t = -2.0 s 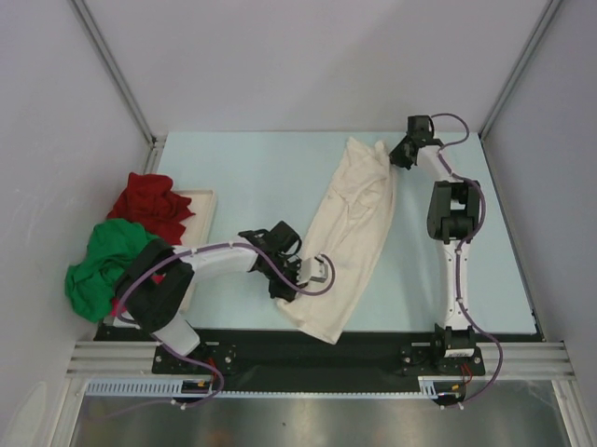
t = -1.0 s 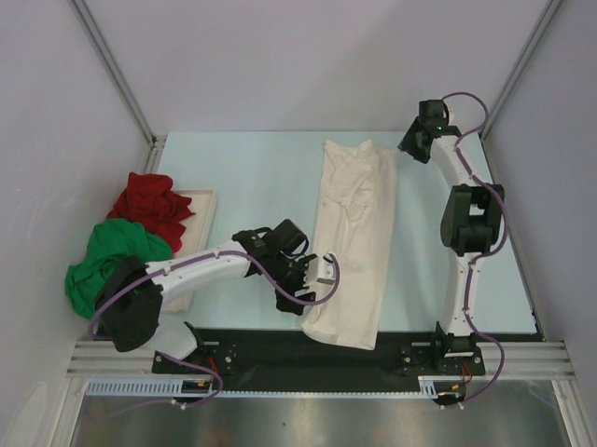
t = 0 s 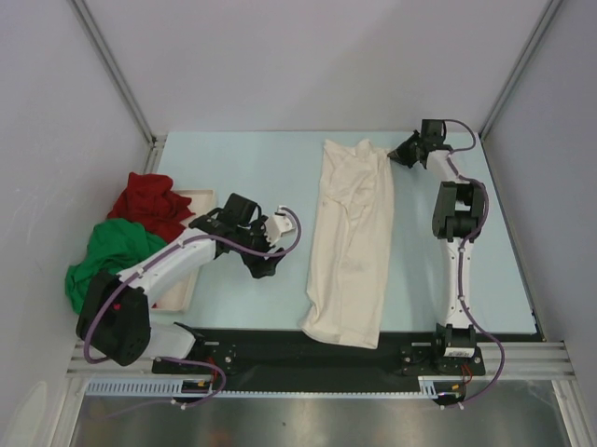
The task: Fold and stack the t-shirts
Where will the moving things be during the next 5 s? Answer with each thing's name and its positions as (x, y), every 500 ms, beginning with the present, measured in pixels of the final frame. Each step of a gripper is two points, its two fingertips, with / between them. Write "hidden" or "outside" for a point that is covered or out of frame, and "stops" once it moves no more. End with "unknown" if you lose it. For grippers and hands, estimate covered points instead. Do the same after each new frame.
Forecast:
cream t-shirt: (352, 245) (353, 236) (353, 236) (353, 236) (353, 236) (353, 213) (353, 202) stops
robot's left gripper: (264, 252)/(274, 273) (266, 250)/(276, 271) (307, 279)/(304, 304) (324, 320)/(310, 341) (319, 323)/(318, 325) (319, 265)/(319, 265) (323, 221)/(323, 221) (321, 216)/(321, 216) (314, 188)/(323, 199) (301, 202)/(313, 218) (330, 240)/(334, 258)
robot's right gripper: (389, 157)/(389, 157) (383, 138)/(387, 147) (415, 171)/(431, 185) (390, 288)/(408, 298) (387, 319)/(392, 322) (392, 277)/(392, 277) (389, 225)/(389, 225) (390, 213)/(397, 218) (387, 212)/(397, 216) (367, 222)/(374, 224) (382, 207)/(390, 210)

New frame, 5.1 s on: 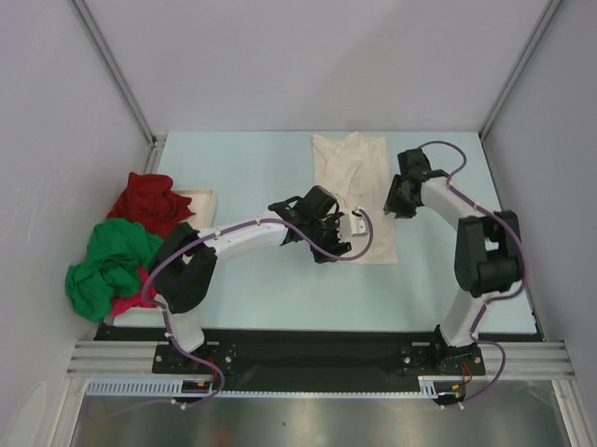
cream t-shirt: (354, 201) (354, 201) (354, 202) (357, 207) (355, 229) (354, 220) (354, 214) stops
robot's left gripper: (333, 243)/(336, 260) (324, 258)/(326, 274) (323, 259)/(323, 269) (322, 263)/(322, 263) (313, 282)/(313, 282) (319, 204)/(319, 204) (319, 180)/(319, 180) (301, 160)/(314, 172) (300, 181)/(313, 189) (314, 189)/(319, 191) (320, 187)/(320, 187)
robot's right gripper: (386, 213)/(395, 216) (388, 264)/(401, 270) (391, 261)/(391, 261) (396, 263)/(396, 263) (401, 280)/(401, 280) (402, 214)/(402, 214) (393, 183)/(393, 183) (396, 168)/(409, 176) (389, 196)/(405, 205) (379, 181)/(388, 185) (386, 183)/(386, 183)

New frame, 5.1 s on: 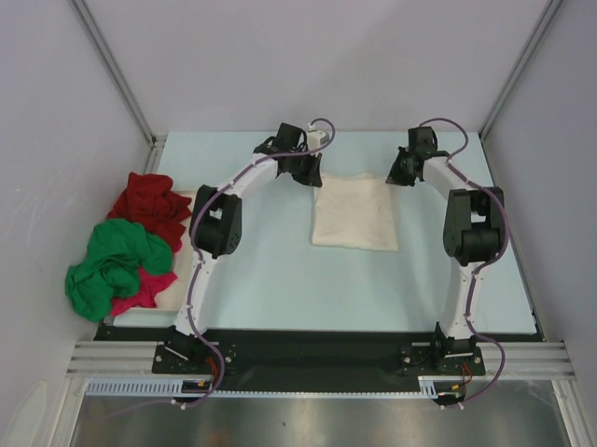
cream t-shirt: (354, 212) (357, 210) (359, 208) (361, 206) (387, 190) (426, 169) (441, 164) stops
robot's left gripper: (322, 186)/(322, 186) (329, 171)/(329, 171) (306, 174)/(326, 186) (285, 176)/(305, 194) (260, 182)/(281, 199) (247, 184)/(269, 201) (245, 183)/(267, 200) (242, 183)/(264, 201) (227, 208)/(250, 229) (208, 238)/(235, 256) (203, 234)/(231, 250)
robot's right gripper: (389, 181)/(389, 181) (398, 175)/(399, 175) (392, 194)/(410, 204) (390, 209)/(393, 211) (419, 181)/(419, 181) (463, 168)/(463, 168) (476, 167)/(476, 167) (477, 157)/(499, 171) (447, 173)/(474, 190) (395, 227)/(423, 236) (402, 237)/(431, 245)

